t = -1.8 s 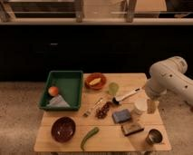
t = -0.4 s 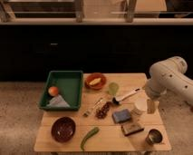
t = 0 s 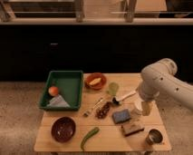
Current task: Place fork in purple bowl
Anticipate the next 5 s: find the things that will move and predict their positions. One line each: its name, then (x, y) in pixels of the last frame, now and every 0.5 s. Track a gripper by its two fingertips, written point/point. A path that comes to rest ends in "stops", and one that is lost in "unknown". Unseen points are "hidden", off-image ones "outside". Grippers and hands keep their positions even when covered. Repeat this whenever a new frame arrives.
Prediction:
robot's right gripper: (144, 113)/(137, 91) (142, 113)/(134, 91) (139, 112)/(129, 92) (135, 109)/(124, 89) (131, 103)/(120, 85) (130, 100)/(119, 83) (133, 99)/(121, 83) (133, 97)/(121, 81) (133, 98)/(120, 83) (124, 107)/(110, 90) (118, 114)/(104, 97)

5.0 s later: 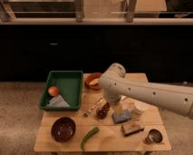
robot's right gripper: (118, 114)/(104, 97) (112, 119)/(100, 101) (106, 120)/(94, 103) (102, 121)/(90, 104) (98, 122)/(88, 104) (96, 120)/(87, 102) (95, 120)/(85, 103) (93, 117)/(87, 106) (94, 116)/(86, 103) (95, 116)/(86, 102) (93, 118)/(83, 102)

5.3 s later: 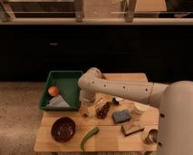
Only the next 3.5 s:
robot's right gripper: (89, 116)/(80, 100) (86, 114)/(79, 102) (86, 113)/(80, 102) (89, 108)/(81, 97) (90, 108)/(81, 98) (92, 109)/(83, 100) (93, 110)/(84, 101) (94, 110)/(84, 101)

